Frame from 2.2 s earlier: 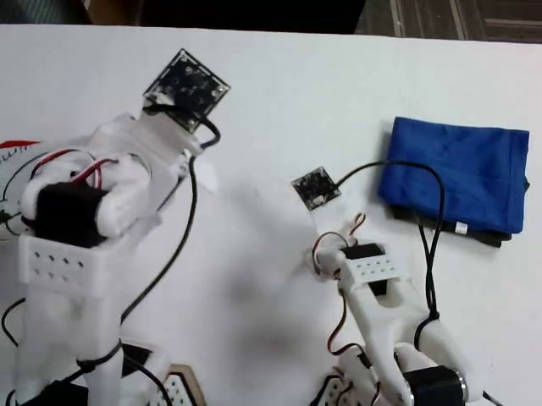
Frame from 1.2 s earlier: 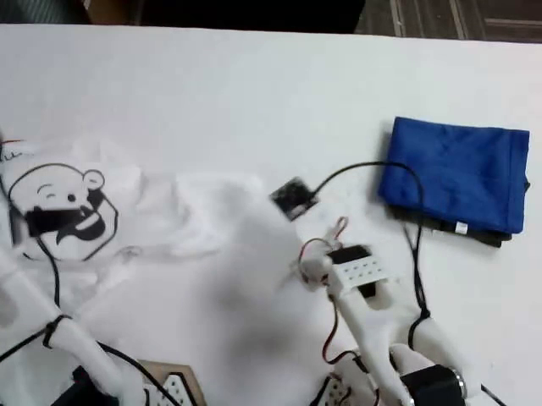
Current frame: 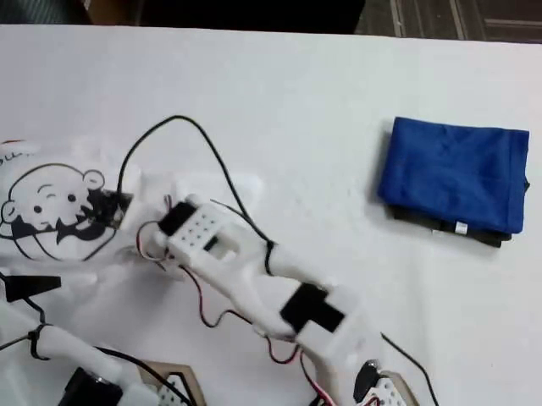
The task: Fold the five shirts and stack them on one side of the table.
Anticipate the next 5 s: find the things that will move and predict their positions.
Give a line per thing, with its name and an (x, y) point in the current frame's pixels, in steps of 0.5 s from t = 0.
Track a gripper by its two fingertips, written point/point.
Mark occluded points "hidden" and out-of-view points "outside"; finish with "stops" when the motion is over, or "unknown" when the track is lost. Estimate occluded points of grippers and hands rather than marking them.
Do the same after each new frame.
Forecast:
white T-shirt with cartoon print: (95, 210) (105, 210) (126, 210) (144, 211) (144, 212) (144, 212) (144, 212) (144, 212) (149, 211) (160, 209) (171, 206)
left gripper: (0, 258)/(62, 282) (0, 258)/(62, 282) (1, 257)/(66, 281) (23, 247)/(92, 274) (59, 238)/(113, 261) (64, 241)/(86, 251) (58, 242)/(71, 249) outside outside outside outside
right gripper: (150, 245)/(169, 215) (186, 205)/(194, 197) (246, 160)/(253, 156) (273, 146)/(280, 142) (264, 157)/(278, 148) (259, 168)/(281, 152) (224, 191)/(245, 171) (172, 230)/(191, 205) (178, 227)/(196, 202) (233, 179)/(253, 160) (288, 131)/(310, 118)

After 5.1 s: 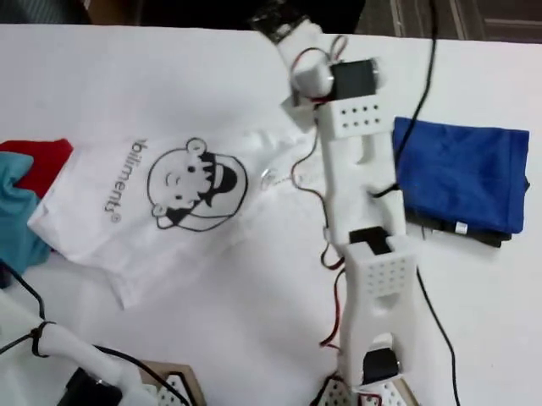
white T-shirt with cartoon print: (174, 206) (174, 206) (174, 206) (189, 198) (229, 178) (230, 177) (231, 176) (232, 174) (233, 171) (232, 171) (233, 176)
left gripper: outside outside outside outside (12, 254)/(41, 265) (84, 239)/(111, 252) (156, 225)/(180, 239) (155, 218)/(172, 227) (154, 211)/(163, 215) (154, 205)/(168, 212) (164, 241)/(184, 257)
right gripper: (299, 121)/(321, 110) (243, 180)/(262, 163) (186, 240)/(204, 217) (187, 245)/(200, 224) (274, 167)/(280, 163) (287, 170)/(302, 162) (300, 172)/(324, 160) (298, 197)/(321, 184) (296, 222)/(317, 208) (296, 228)/(317, 215) (296, 228)/(317, 214)

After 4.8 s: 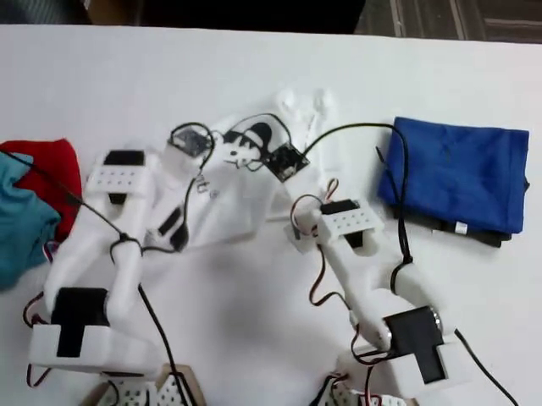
left gripper: (165, 225)/(187, 239) (163, 266)/(180, 282) (165, 241)/(184, 255) (166, 233)/(185, 246) (167, 230)/(178, 236) (137, 210)/(144, 212) (127, 195)/(135, 198) stops
right gripper: (296, 228)/(317, 214) (296, 228)/(317, 214) (296, 228)/(317, 214) (295, 228)/(316, 214) (293, 228)/(314, 215) (298, 213)/(320, 201) (262, 230)/(283, 213) (251, 222)/(272, 205) (253, 215)/(268, 204) (258, 210)/(265, 206) (298, 227)/(305, 223)

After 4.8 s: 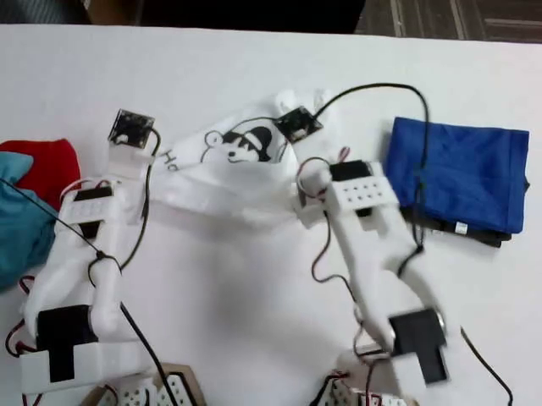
white T-shirt with cartoon print: (236, 167) (241, 176) (245, 182) (243, 178) (242, 173) (241, 173) (241, 173) (241, 173) (244, 171) (246, 165) (243, 155)
left gripper: (130, 195)/(137, 198) (130, 195)/(137, 198) (130, 195)/(137, 198) (130, 195)/(137, 198) (130, 195)/(137, 198) (130, 195)/(137, 198) (130, 195)/(137, 198) (130, 195)/(137, 198) (130, 195)/(138, 197) (122, 183)/(130, 185) (101, 155)/(109, 158)
right gripper: (303, 206)/(310, 202) (290, 260)/(297, 255) (292, 250)/(310, 238) (288, 222)/(307, 209) (283, 193)/(304, 181) (289, 197)/(310, 186) (297, 209)/(318, 199) (305, 217)/(321, 209) (320, 214)/(327, 211) (342, 192)/(351, 189) (366, 149)/(377, 146)

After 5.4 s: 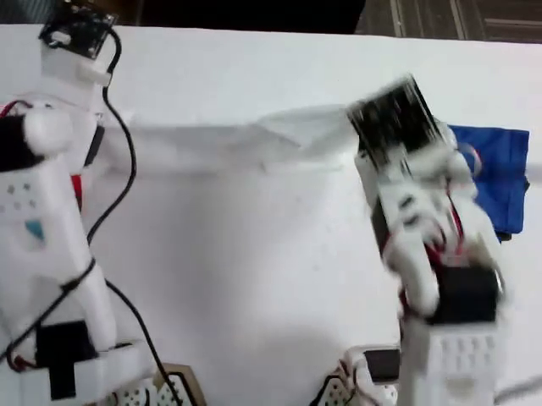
white T-shirt with cartoon print: (241, 146) (247, 197) (254, 268) (258, 282) (245, 238) (243, 207) (244, 189) (246, 179) (247, 183) (247, 198) (246, 217)
left gripper: (85, 133)/(93, 136) (52, 162)/(62, 163) (14, 228)/(25, 224) (7, 229)/(19, 223) (37, 175)/(48, 173) (89, 118)/(98, 122) (111, 76)/(118, 79) (119, 72)/(126, 75) (124, 83)/(132, 87) (127, 115)/(135, 118) (130, 169)/(140, 173)
right gripper: (385, 114)/(397, 111) (424, 155)/(453, 155) (481, 244)/(524, 249) (489, 258)/(534, 267) (413, 135)/(445, 136) (379, 72)/(398, 69) (392, 56)/(406, 51) (384, 54)/(395, 51) (366, 66)/(375, 62) (350, 105)/(358, 101) (344, 176)/(352, 172)

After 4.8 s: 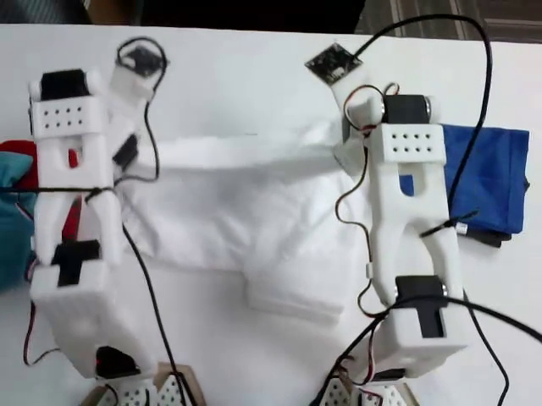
white T-shirt with cartoon print: (246, 213) (246, 222) (240, 215) (201, 219) (149, 253) (145, 263) (143, 268) (142, 266) (168, 228) (208, 191) (209, 193)
left gripper: (127, 150)/(135, 153) (135, 197)/(147, 204) (95, 143)/(103, 146) (55, 141)/(63, 144) (34, 161)/(42, 164) outside outside outside outside (101, 187)/(109, 190) (101, 191)/(108, 195)
right gripper: (343, 152)/(351, 148) (346, 211)/(354, 207) (394, 147)/(405, 142) (461, 89)/(474, 85) (434, 97)/(447, 91) (261, 159)/(278, 142) (157, 211)/(172, 194) (122, 237)/(130, 228) (198, 183)/(205, 177) (261, 144)/(269, 140) (256, 151)/(266, 145)

